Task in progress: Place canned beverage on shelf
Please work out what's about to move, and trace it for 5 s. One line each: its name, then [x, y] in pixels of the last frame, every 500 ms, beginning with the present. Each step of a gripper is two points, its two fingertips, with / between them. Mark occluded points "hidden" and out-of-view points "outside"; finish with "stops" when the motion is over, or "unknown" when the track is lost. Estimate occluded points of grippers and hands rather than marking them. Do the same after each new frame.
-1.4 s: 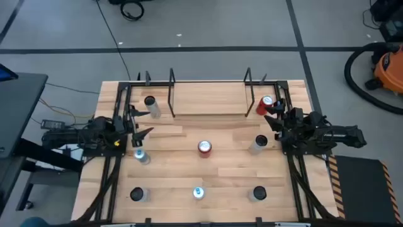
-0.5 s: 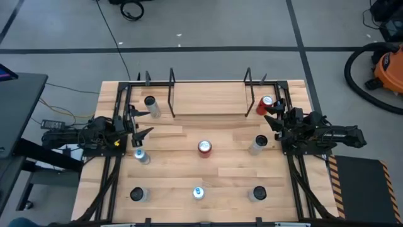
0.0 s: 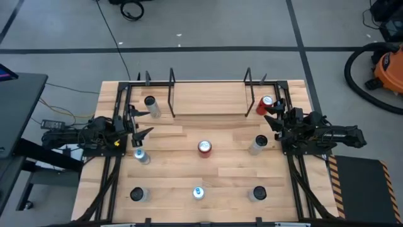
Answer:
robot's right gripper: [264, 115]/[264, 107] [264, 115]/[264, 107] [264, 115]/[264, 107] [264, 115]/[264, 107] [264, 114]/[264, 106] [264, 112]/[265, 104] [264, 110]/[265, 102] [262, 103]/[268, 95] [278, 83]/[286, 77] [267, 92]/[276, 87] [265, 94]/[273, 91]

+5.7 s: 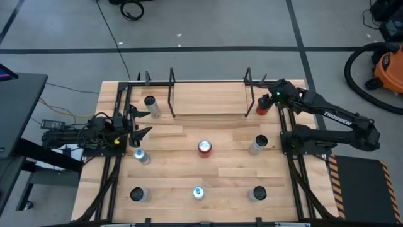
red soda can: [264, 105] [264, 105] [264, 105] [264, 105] [263, 98] [262, 82] [251, 72] [230, 82] [218, 89] [214, 92] [214, 92]
robot's right gripper: [262, 96]/[271, 92] [259, 100]/[271, 94] [262, 103]/[274, 99] [262, 102]/[273, 99] [260, 100]/[270, 96] [263, 78]/[273, 73] [248, 67]/[258, 62] [237, 71]/[241, 69] [223, 68]/[226, 66] stops

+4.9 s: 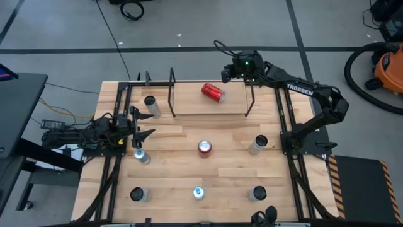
red soda can: [213, 93] [215, 90] [217, 87] [218, 85] [220, 82] [223, 83] [223, 91] [222, 100] [221, 106] stops
robot's right gripper: [224, 67]/[227, 66] [223, 69]/[225, 67] [221, 72]/[225, 69] [217, 80]/[223, 75] [217, 77]/[224, 72] [221, 86]/[228, 81] [220, 98]/[227, 92] [221, 109]/[227, 103] [220, 108]/[226, 102] [217, 103]/[223, 97] [217, 103]/[223, 97]

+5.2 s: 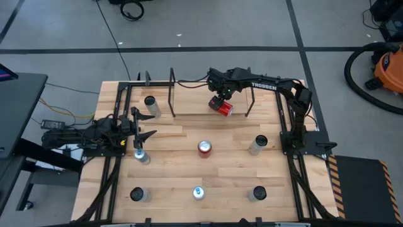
red soda can: [221, 107] [221, 106] [221, 106] [221, 107] [221, 107] [217, 106] [207, 84] [198, 60] [200, 54] [193, 70] [200, 83]
robot's right gripper: [217, 103]/[223, 97] [217, 105]/[223, 95] [211, 106]/[219, 95] [211, 107]/[219, 96] [213, 112]/[220, 102] [211, 111]/[217, 102] [190, 84]/[195, 73] [190, 65]/[197, 51] [188, 53]/[197, 37] [185, 73]/[194, 60] [192, 84]/[201, 74]

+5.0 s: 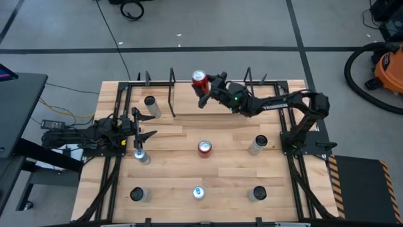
red soda can: [200, 83] [197, 90] [196, 92] [194, 94] [194, 95] [195, 96] [195, 96] [195, 96] [195, 96] [195, 97] [196, 99]
robot's right gripper: [192, 84]/[201, 74] [190, 89]/[199, 80] [188, 91]/[197, 83] [186, 92]/[195, 84] [187, 95]/[195, 87] [187, 97]/[195, 89] stops

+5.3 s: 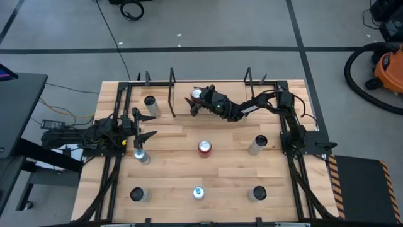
red soda can: [197, 100] [197, 100] [196, 101] [196, 101] [196, 101] [196, 101] [196, 100] [191, 95] [186, 89] [184, 87] [184, 86]
robot's right gripper: [185, 97]/[194, 87] [186, 90]/[196, 78] [196, 86]/[202, 73] [197, 87]/[202, 74] [194, 97]/[197, 83] [194, 102]/[196, 89] [194, 101]/[196, 90] [188, 96]/[192, 85] [184, 89]/[187, 78] [183, 85]/[187, 75] [182, 86]/[186, 75]

